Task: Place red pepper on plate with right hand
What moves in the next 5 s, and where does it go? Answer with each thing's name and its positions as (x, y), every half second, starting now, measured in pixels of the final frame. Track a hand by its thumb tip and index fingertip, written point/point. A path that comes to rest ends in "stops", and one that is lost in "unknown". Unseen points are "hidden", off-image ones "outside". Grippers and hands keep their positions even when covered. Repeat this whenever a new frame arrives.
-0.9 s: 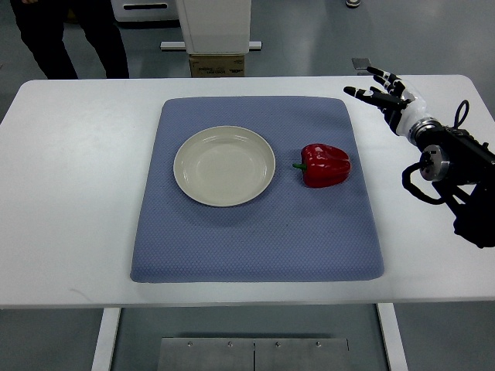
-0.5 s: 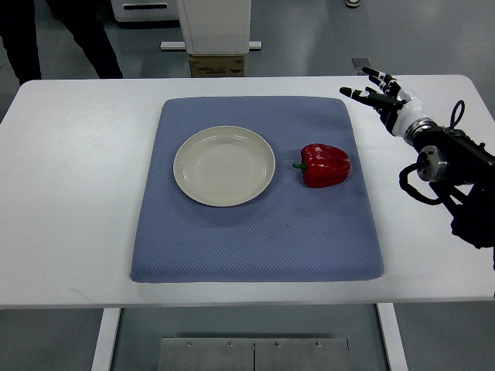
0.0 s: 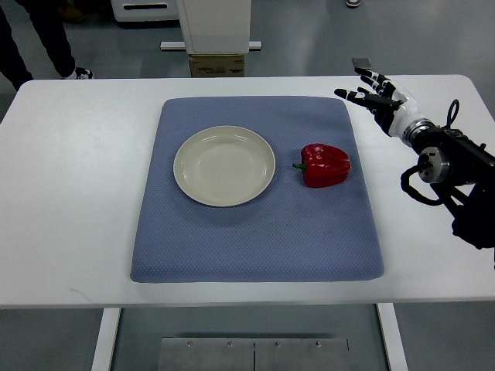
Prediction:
red bell pepper: (325, 165) (325, 165) (325, 165) (325, 165) (325, 165) (325, 165) (325, 165) (325, 165) (325, 165) (324, 165) (312, 152)
five-fingered robot hand: (335, 92)/(355, 70) (339, 85)/(360, 64) (343, 77)/(364, 58) (348, 66)/(368, 47) (337, 83)/(343, 52) (315, 118)/(302, 70) (309, 153)/(283, 104) (311, 177)/(281, 132) (321, 183)/(293, 141) (325, 183)/(298, 144) (312, 171)/(287, 132)

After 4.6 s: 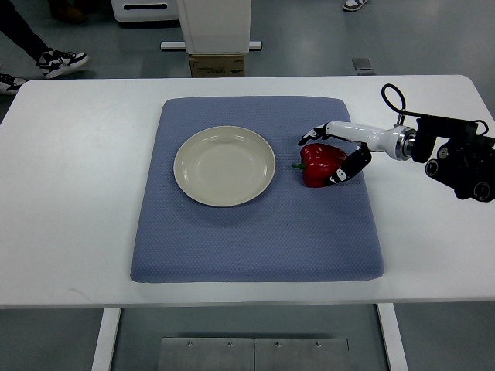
red bell pepper: (324, 165) (310, 150) (295, 134) (256, 134) (230, 141) (225, 145) (228, 153) (230, 162) stops
five-fingered robot hand: (326, 183)/(299, 145) (309, 169)/(285, 129) (293, 154)/(271, 114) (253, 154)/(232, 114) (227, 161)/(207, 120) (223, 165)/(202, 124) (225, 174)/(204, 132) (229, 181)/(208, 139) (260, 143)/(255, 104) (290, 105)/(301, 69) (318, 87)/(339, 58)

